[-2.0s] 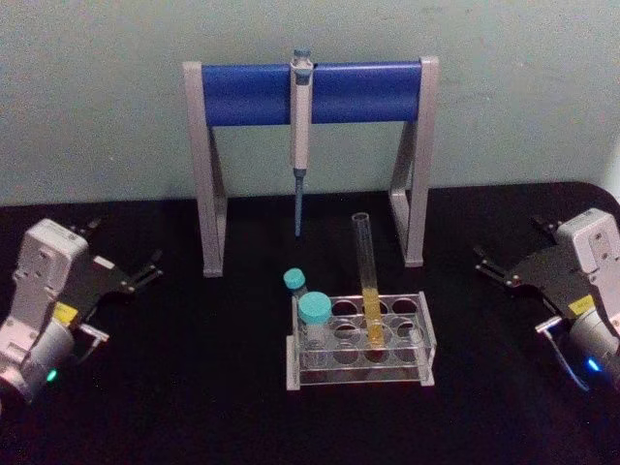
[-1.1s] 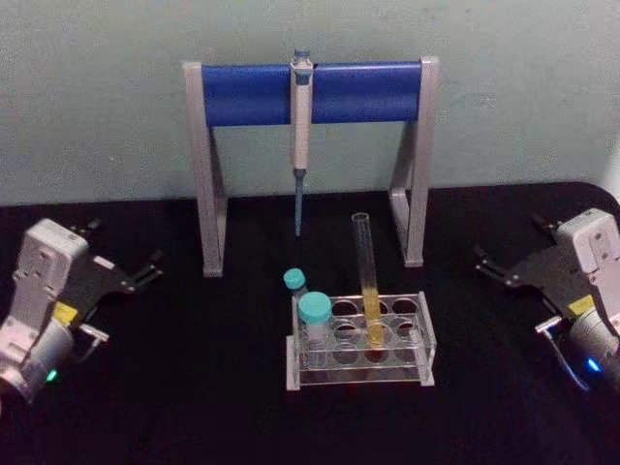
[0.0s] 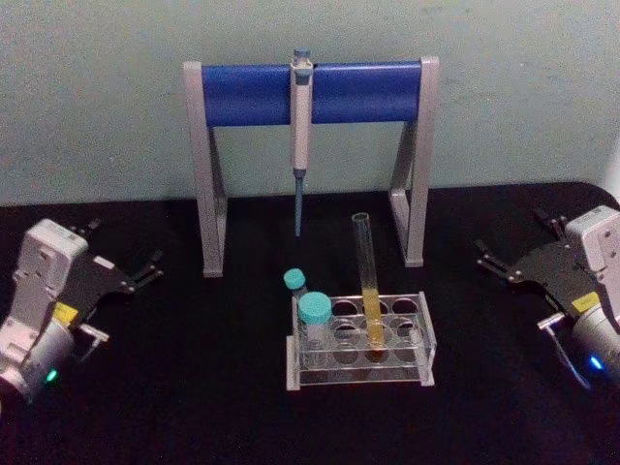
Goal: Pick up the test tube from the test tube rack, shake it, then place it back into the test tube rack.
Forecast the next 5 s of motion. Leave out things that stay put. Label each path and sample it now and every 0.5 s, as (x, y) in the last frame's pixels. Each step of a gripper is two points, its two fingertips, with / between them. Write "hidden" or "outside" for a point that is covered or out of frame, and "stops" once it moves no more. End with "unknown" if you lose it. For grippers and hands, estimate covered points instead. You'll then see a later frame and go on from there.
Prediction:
robot's right gripper: (482, 242)/(539, 212) (453, 233)/(508, 199) (394, 247)/(441, 206) (360, 265)/(402, 225) (350, 268)/(392, 232) (347, 270)/(389, 236) (346, 271)/(388, 236) (347, 269)/(385, 237) (357, 260)/(376, 244) (363, 257)/(373, 249) (363, 257)/(373, 249)

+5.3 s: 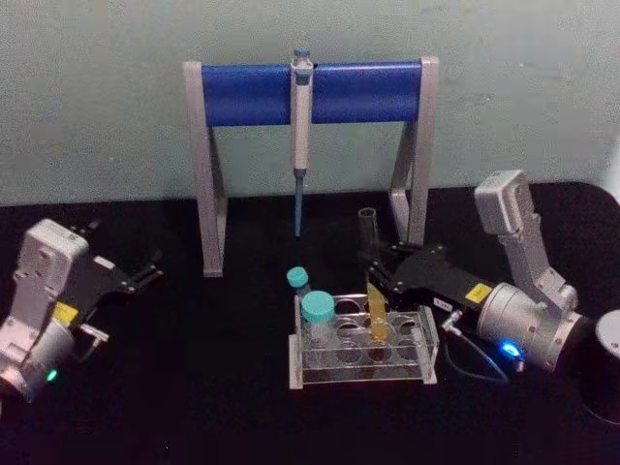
glass test tube with yellow liquid: (374, 276) (387, 242) (403, 214) (399, 210) (393, 230) (426, 227) (432, 208) (416, 201) (421, 229) (442, 217) (425, 202)
robot's right gripper: (365, 252)/(375, 243) (378, 220)/(389, 211) (405, 187)/(417, 179) (394, 189)/(406, 180) (381, 211)/(391, 200) (430, 211)/(441, 200) (435, 178)/(448, 168) (404, 178)/(415, 169) (412, 209)/(421, 199) (439, 200)/(451, 190) (420, 178)/(432, 169)

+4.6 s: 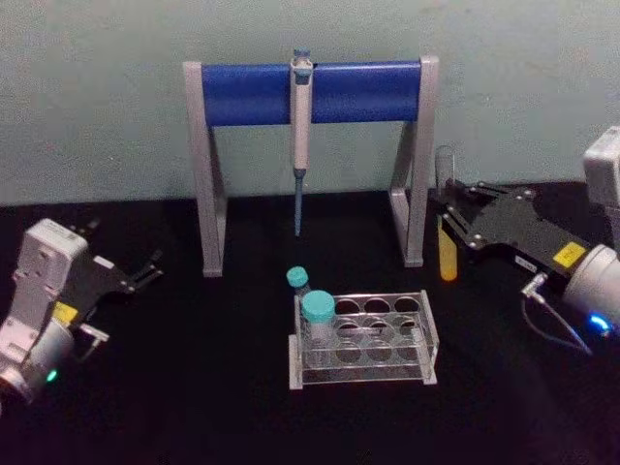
glass test tube with yellow liquid: (447, 213) (419, 199) (401, 227) (449, 225) (436, 195) (411, 205) (404, 222) (395, 234) (387, 242) (380, 250) (377, 258)
robot's right gripper: (438, 194)/(450, 183) (412, 178)/(424, 169) (399, 203)/(409, 193) (445, 202)/(455, 192) (430, 174)/(442, 165) (403, 187)/(413, 178) (401, 207)/(411, 196) (390, 214)/(399, 204) (381, 220)/(391, 210) (376, 228)/(385, 218) (372, 237)/(381, 227)

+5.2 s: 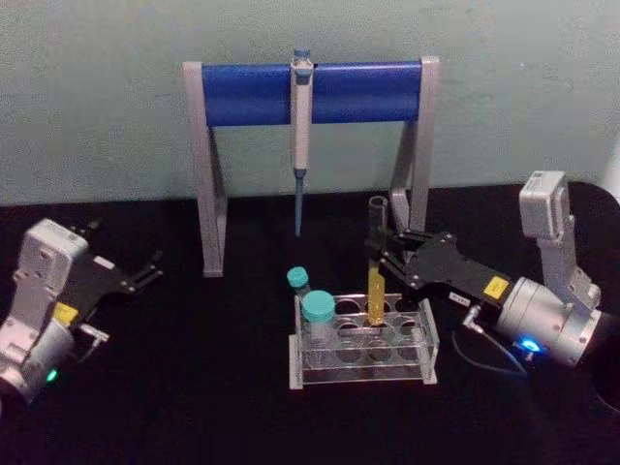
glass test tube with yellow liquid: (377, 262) (377, 271) (376, 276) (375, 281) (374, 284) stops
robot's right gripper: (371, 241)/(380, 231) (370, 249)/(379, 240) (368, 256)/(377, 246) (367, 258)/(376, 248) (366, 261)/(374, 252) (366, 260)/(374, 251) (360, 265)/(378, 245) (353, 275)/(386, 236) (352, 275)/(387, 235) (398, 223)/(444, 190) (453, 241)/(507, 221)

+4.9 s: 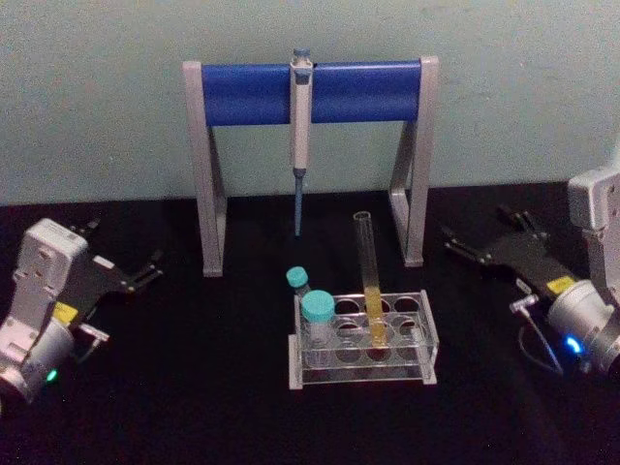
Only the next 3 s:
robot's right gripper: (448, 232)/(502, 210) (454, 255)/(507, 236) stops

